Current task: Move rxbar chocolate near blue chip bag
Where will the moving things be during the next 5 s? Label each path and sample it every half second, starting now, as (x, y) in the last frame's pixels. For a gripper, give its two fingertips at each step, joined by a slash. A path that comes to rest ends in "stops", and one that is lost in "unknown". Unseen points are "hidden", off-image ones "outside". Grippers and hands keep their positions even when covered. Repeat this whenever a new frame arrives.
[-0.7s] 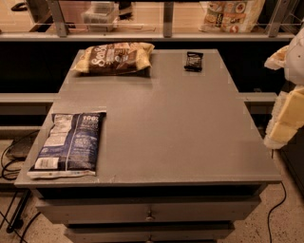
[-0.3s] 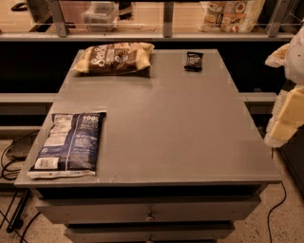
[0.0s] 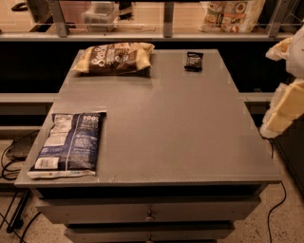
robot gripper with yellow fingers: (266, 133)/(268, 55) (244, 108)/(254, 41) (236, 99)/(249, 37) (214, 90)/(234, 35) (203, 83)/(225, 35) (197, 77)/(218, 37) (191, 71)/(211, 38) (187, 70)/(208, 40) (182, 70)/(205, 41) (178, 68)/(203, 45) (177, 68)/(201, 47)

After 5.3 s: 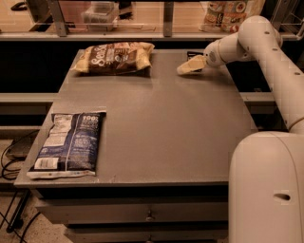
black rxbar chocolate bar: (194, 62) (194, 62) (193, 62) (191, 57) (185, 54) (178, 53) (171, 51) (160, 60) (150, 76) (138, 96) (131, 109)
robot gripper with yellow fingers: (180, 71)/(203, 51) (182, 69)/(198, 55) (184, 67)/(190, 59) (183, 61)/(188, 54) (178, 59)/(183, 51) (171, 58)/(176, 49) (164, 56)/(169, 47) (155, 67)/(159, 55) (145, 84)/(148, 70) (134, 105)/(137, 88) (126, 118)/(130, 101)

